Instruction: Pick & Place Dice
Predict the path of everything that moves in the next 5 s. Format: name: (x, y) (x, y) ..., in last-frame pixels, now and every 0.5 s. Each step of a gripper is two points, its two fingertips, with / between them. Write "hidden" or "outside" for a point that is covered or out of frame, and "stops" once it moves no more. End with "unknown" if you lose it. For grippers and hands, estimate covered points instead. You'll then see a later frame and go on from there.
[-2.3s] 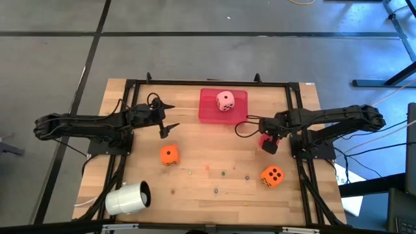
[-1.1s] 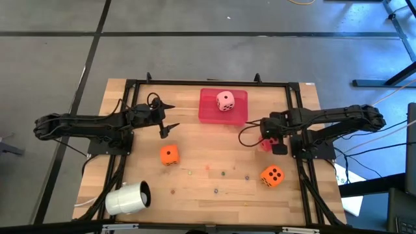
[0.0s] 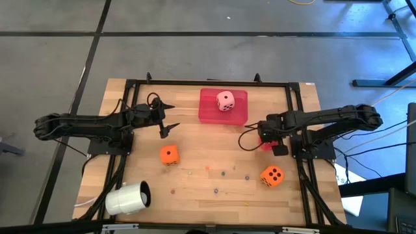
red die: (268, 142) (268, 142) (267, 141) (265, 141) (256, 140) (239, 129) (224, 112) (219, 105) (215, 107) (212, 109) (211, 110)
robot's left gripper: (175, 106)/(180, 121) (175, 106)/(180, 121) (175, 106)/(180, 121) (175, 106)/(180, 121) (175, 106)/(180, 121) (175, 106)/(180, 121) (175, 106)/(180, 121) (175, 105)/(180, 121) (175, 105)/(180, 120) (176, 99)/(182, 113) (172, 93)/(181, 106)
robot's right gripper: (274, 147)/(271, 131) (272, 148)/(270, 132) (269, 148)/(271, 133) (263, 146)/(269, 132) (256, 147)/(260, 132) (231, 136)/(232, 119) (221, 120)/(223, 103) (214, 115)/(215, 98) (212, 116)/(213, 101) stops

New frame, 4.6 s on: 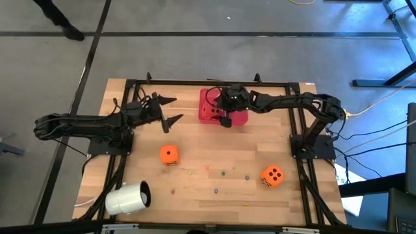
robot's left gripper: (176, 98)/(182, 112) (174, 94)/(182, 107) (195, 97)/(199, 107) (211, 104)/(211, 105) (218, 103)/(218, 103) (215, 105)/(215, 105) stops

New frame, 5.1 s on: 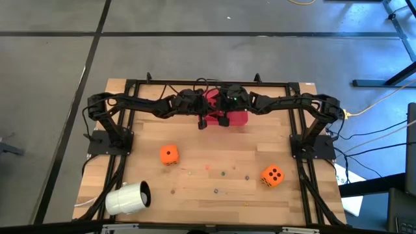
robot's left gripper: (216, 106)/(216, 106) (214, 109)/(214, 109) (213, 109)/(213, 109) (212, 108)/(212, 108) (209, 106)/(209, 106) (209, 106)/(209, 106) (203, 114)/(203, 114) (193, 122)/(193, 122) (191, 120)/(191, 120) (196, 119)/(196, 119) (197, 119)/(197, 119)
robot's right gripper: (209, 116)/(210, 99) (209, 117)/(210, 100) (208, 117)/(209, 100) (209, 116)/(212, 100) (209, 116)/(213, 100) (210, 116)/(214, 101) (212, 117)/(217, 102) (233, 134)/(237, 118) (256, 161)/(264, 146) (266, 179)/(277, 166) (269, 180)/(281, 168)

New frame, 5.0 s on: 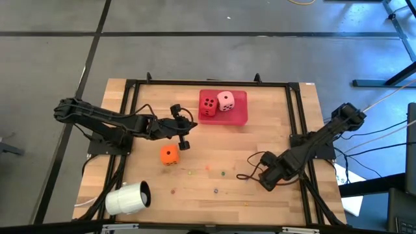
orange die: (272, 176) (272, 176) (272, 176) (270, 174) (257, 161) (231, 130) (220, 113) (220, 111) (220, 108) (221, 110) (222, 112)
robot's left gripper: (197, 119)/(197, 119) (197, 119)/(197, 119) (197, 119)/(197, 119) (197, 119)/(197, 119) (197, 119)/(197, 119) (197, 118)/(197, 118) (214, 112)/(214, 112) (221, 104)/(221, 104) (220, 102)/(220, 102) (217, 102)/(217, 102) (223, 102)/(223, 102)
robot's right gripper: (269, 180)/(281, 168) (269, 181)/(280, 168) (269, 181)/(279, 168) (266, 179)/(277, 166) (254, 171)/(263, 157) (227, 133)/(235, 117) (223, 120)/(229, 104) (222, 116)/(226, 100) (223, 118)/(226, 102) (223, 122)/(226, 106) (219, 120)/(223, 104)

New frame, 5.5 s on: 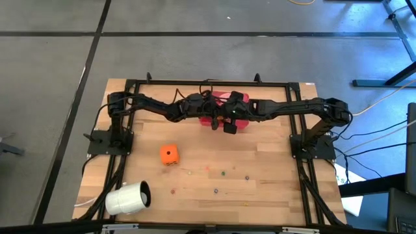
robot's left gripper: (224, 103)/(224, 103) (220, 105)/(220, 105) (221, 101)/(221, 101) (201, 106)/(201, 106) (203, 110)/(203, 110) (203, 99)/(203, 99) (203, 102)/(203, 102) (203, 101)/(203, 101) (189, 116)/(189, 116) (180, 130)/(181, 137) (174, 129)/(178, 141)
robot's right gripper: (221, 120)/(225, 104) (220, 121)/(223, 105) (228, 117)/(232, 101) (229, 116)/(235, 100) (228, 121)/(234, 106) (228, 123)/(233, 108) (228, 123)/(233, 108) (227, 127)/(231, 112) (221, 131)/(225, 115) (211, 133)/(214, 117) (210, 137)/(210, 120)

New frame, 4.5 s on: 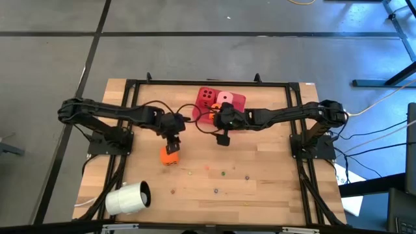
robot's left gripper: (180, 130)/(181, 137) (174, 129)/(178, 141) (174, 127)/(177, 140) (183, 122)/(187, 135) (180, 124)/(184, 138) (180, 129)/(181, 145) (177, 127)/(181, 143) (174, 138)/(177, 155) (171, 142)/(174, 159) (166, 137)/(169, 154) (171, 145)/(172, 161)

